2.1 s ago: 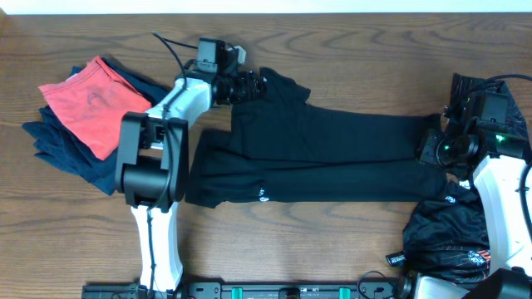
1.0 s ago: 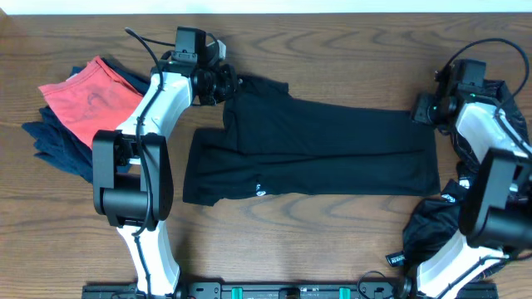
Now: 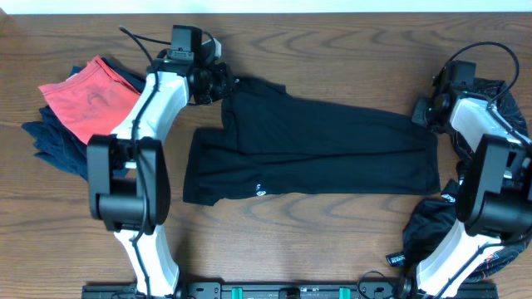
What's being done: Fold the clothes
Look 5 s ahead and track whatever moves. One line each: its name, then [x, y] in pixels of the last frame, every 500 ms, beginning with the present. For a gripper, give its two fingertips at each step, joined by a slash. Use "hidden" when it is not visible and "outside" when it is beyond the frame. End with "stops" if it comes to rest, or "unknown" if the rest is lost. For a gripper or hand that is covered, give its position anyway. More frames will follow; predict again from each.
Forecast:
black shirt: [303, 150] [306, 161] [303, 168] [303, 169] [303, 169] [302, 169] [300, 170] [298, 170] [304, 169] [302, 169] [286, 170]
robot's left gripper: [232, 87]/[233, 87] [226, 151]/[226, 150] [216, 187]/[230, 183] [215, 138]/[235, 134] [226, 151]/[227, 151] [215, 163]/[216, 163] [196, 186]/[211, 182] [194, 189]/[210, 186] [189, 179]/[206, 175] stops
robot's right gripper: [421, 118]/[425, 120] [433, 151]/[436, 153] [427, 173]/[440, 177] [427, 174]/[444, 179] [427, 174]/[444, 179] [427, 174]/[444, 179] [421, 171]/[445, 178] [408, 173]/[433, 180] [418, 175]/[419, 176] [400, 159]/[400, 159] [327, 160]/[336, 158]

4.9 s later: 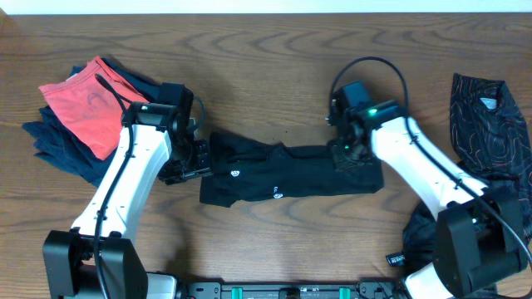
black shirt: [286, 170] [284, 170] [284, 170] [271, 174] [276, 176] [271, 174] [243, 162] [265, 162] [275, 165] stops
robot's left gripper: [187, 178]/[209, 173] [187, 178]/[209, 173] [186, 177]/[211, 171] [186, 167]/[218, 160] [194, 175]/[227, 169] [214, 183]/[215, 183] [180, 140]/[182, 140] [266, 143]/[267, 143] [280, 170]/[296, 174] [213, 128]/[237, 127] [207, 141]/[230, 139]
robot's right gripper: [340, 161]/[345, 159] [316, 170]/[330, 165] [331, 151]/[343, 149] [305, 169]/[318, 165] [308, 169]/[321, 166] [311, 168]/[325, 165] [341, 143]/[361, 142] [346, 149]/[366, 148] [349, 151]/[369, 150] [306, 149]/[321, 142] [302, 164]/[324, 152]

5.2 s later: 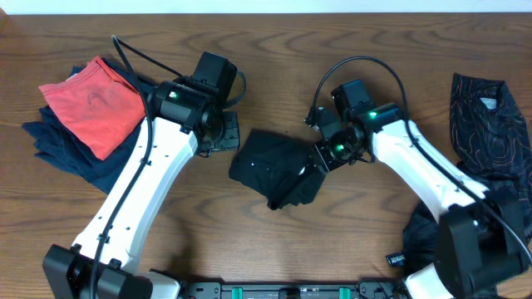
black shirt: [278, 166] [314, 157] [313, 158] [316, 160] [321, 162] [320, 153] [320, 153] [302, 147] [218, 118] [134, 88] [100, 88]
robot's left gripper: [208, 141]/[230, 139] [207, 141]/[231, 139] [223, 120]/[247, 119] [262, 142]/[283, 143] [271, 185]/[288, 186] [264, 133]/[295, 138] [281, 116]/[309, 125] [317, 145]/[320, 146] [248, 82]/[251, 82] [112, 63]/[115, 62] [42, 98]/[73, 71]
robot's right gripper: [305, 164]/[319, 158] [351, 148]/[362, 148] [356, 135]/[375, 135] [318, 166]/[332, 164] [345, 156]/[366, 155] [352, 121]/[375, 118] [370, 131]/[404, 127] [366, 139]/[399, 135] [367, 143]/[400, 139] stops

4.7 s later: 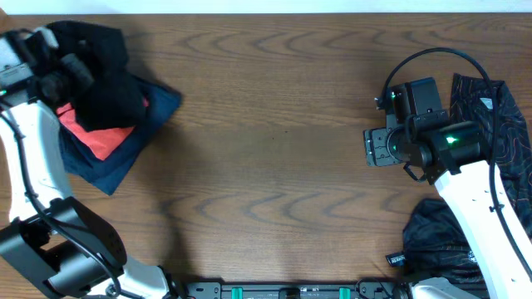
black shirt: [101, 76] [99, 96] stops
robot's left gripper: [80, 75]/[87, 70] [33, 104]/[59, 75] [157, 82]/[192, 72] [180, 132]/[221, 131] [142, 155]/[194, 163] [136, 191]/[189, 200] [141, 211]/[191, 218] stops
robot's right gripper: [368, 143]/[402, 139] [368, 144]/[402, 140] [348, 110]/[391, 104] [362, 111]/[410, 108] [401, 167]/[453, 168] [400, 207]/[451, 208] [410, 210]/[461, 213] [424, 164]/[475, 171] [397, 164]/[443, 168] stops

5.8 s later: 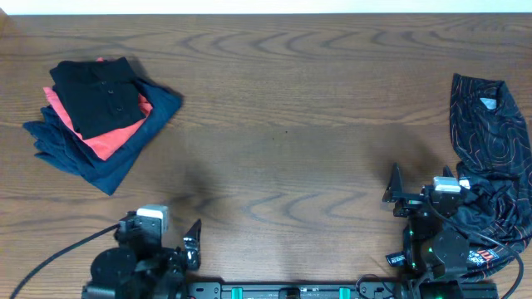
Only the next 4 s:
robot's left gripper: [155, 211]/[200, 218] [143, 175]/[190, 178] [143, 171]/[189, 170] [146, 169]/[192, 169] [141, 169]/[186, 168] [148, 168]/[193, 169] stops

